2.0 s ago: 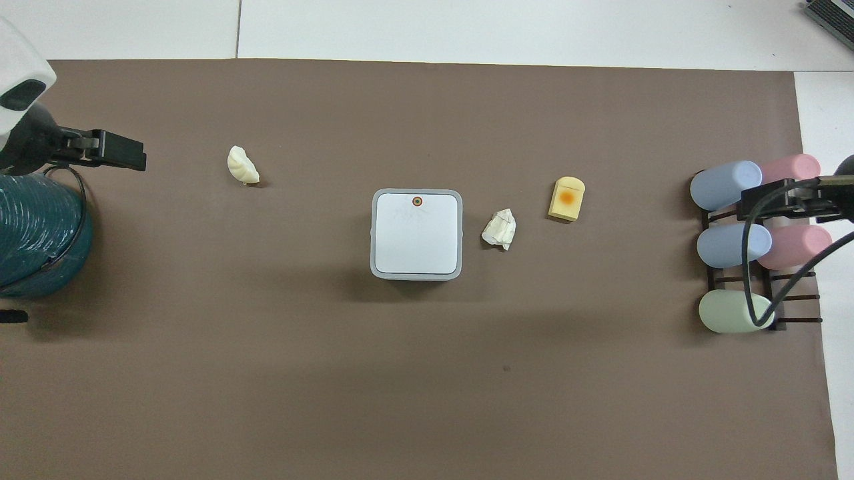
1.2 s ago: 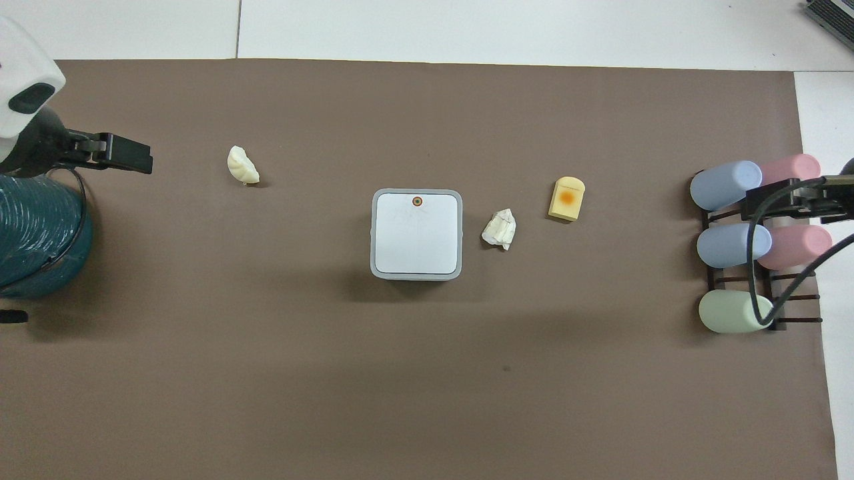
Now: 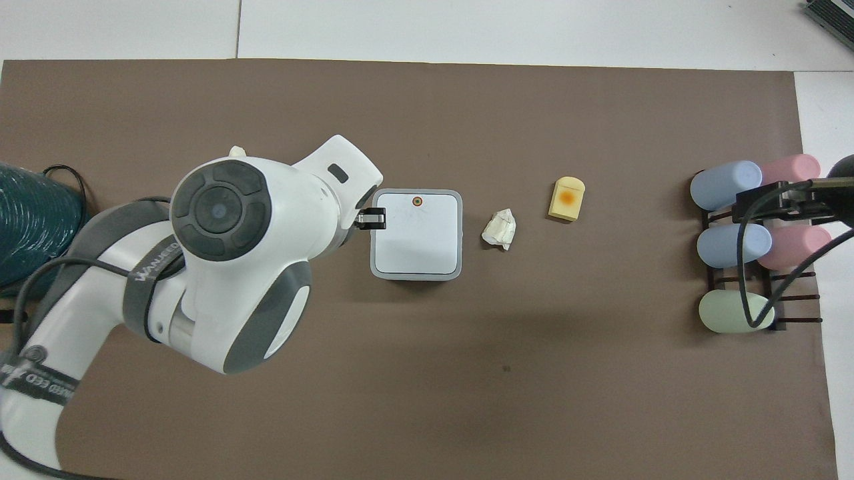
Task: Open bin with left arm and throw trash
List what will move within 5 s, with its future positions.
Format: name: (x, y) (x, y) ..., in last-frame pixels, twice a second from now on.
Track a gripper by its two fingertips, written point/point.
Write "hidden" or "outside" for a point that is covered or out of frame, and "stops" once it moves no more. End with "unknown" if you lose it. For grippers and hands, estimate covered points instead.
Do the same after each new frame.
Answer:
white bin lid: (416, 233) (416, 233) (416, 233) (416, 233) (416, 238) (416, 267) stops
yellow bread piece: (566, 199) (566, 199) (566, 199) (566, 199) (566, 199) (566, 197) (571, 183) (548, 170) (472, 175) (429, 191) hidden
cream dumpling: (243, 165) (243, 165) (243, 165) (243, 165) hidden hidden (243, 165) (243, 165) (243, 165) (244, 163) (256, 152)
robot's left gripper: (355, 218)/(349, 218) (386, 205)/(386, 205) (413, 209)/(413, 209) (423, 214)/(423, 214) (393, 197)/(392, 197) (330, 155)/(291, 163) (276, 147)/(225, 159) (257, 141)/(211, 152) (258, 152)/(215, 164) (248, 161)/(237, 164) (258, 147)/(250, 149)
robot's right gripper: (813, 216)/(738, 214) (738, 192)/(672, 192) (660, 175)/(606, 175) (613, 189)/(566, 190) (596, 200)/(552, 203) (580, 201)/(551, 203) (574, 189)/(568, 189) (559, 163)/(554, 162) (474, 184)/(469, 183) (427, 198)/(423, 197) (432, 211)/(407, 202)

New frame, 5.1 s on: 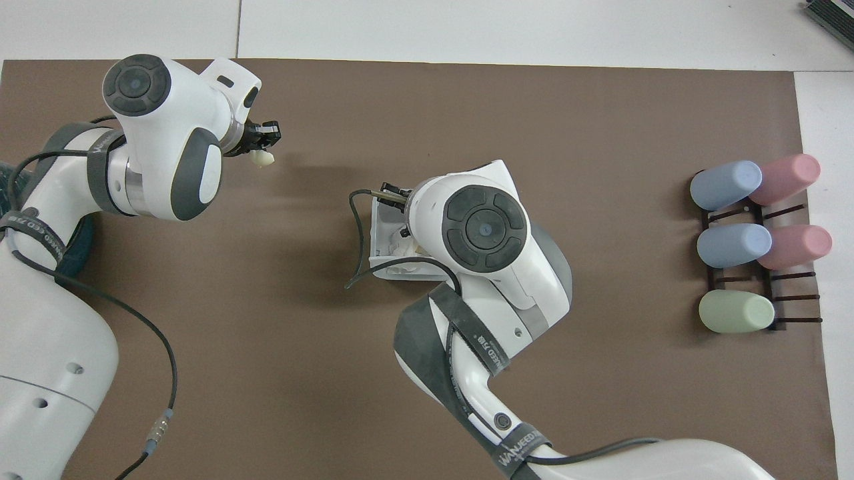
cream dumpling: (259, 149) (292, 150) (354, 179) (423, 219) hidden (396, 248) stops
crumpled white paper: hidden hidden hidden (499, 229) (499, 230) (501, 230) (506, 224) (501, 191) (445, 203) (415, 228) (392, 240)
robot's left gripper: (262, 145)/(256, 147) (281, 140)/(275, 142) (372, 171)/(366, 173) (426, 209)/(400, 213) (433, 213)/(377, 222) (313, 175)/(251, 179) (169, 155)/(103, 149) (123, 160)/(47, 152) (137, 178)/(64, 172) (152, 178)/(82, 176) (155, 182)/(85, 180)
robot's right gripper: (436, 212)/(404, 199) (449, 215)/(397, 195) (509, 183)/(458, 168) (542, 197)/(495, 183) (546, 221)/(501, 210) (527, 224)/(505, 218) (514, 211)/(513, 211) (510, 176)/(509, 176) (452, 192)/(451, 192) (438, 212)/(418, 203) (484, 206)/(437, 183)

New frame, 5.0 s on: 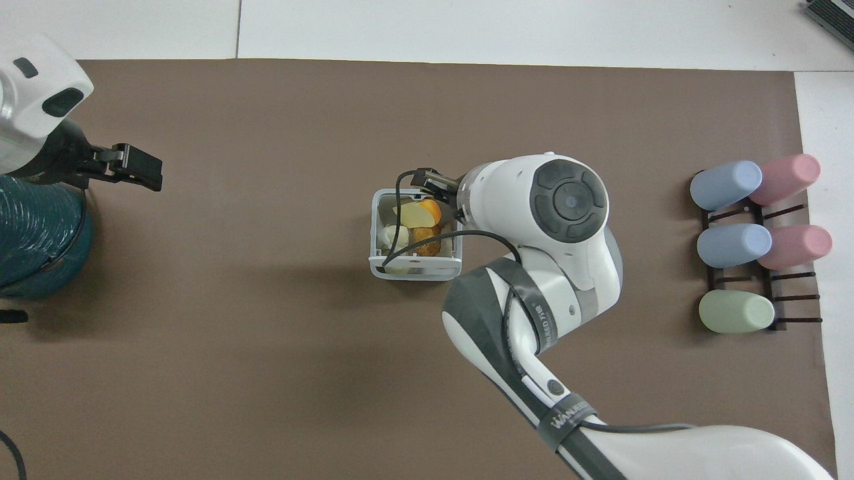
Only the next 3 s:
robot's right gripper: (476, 210)/(429, 187) (555, 204)/(505, 187) (687, 208)/(632, 196) (758, 195)/(692, 185) (751, 214)/(686, 206) (763, 210)/(695, 205) (785, 214)/(713, 209)

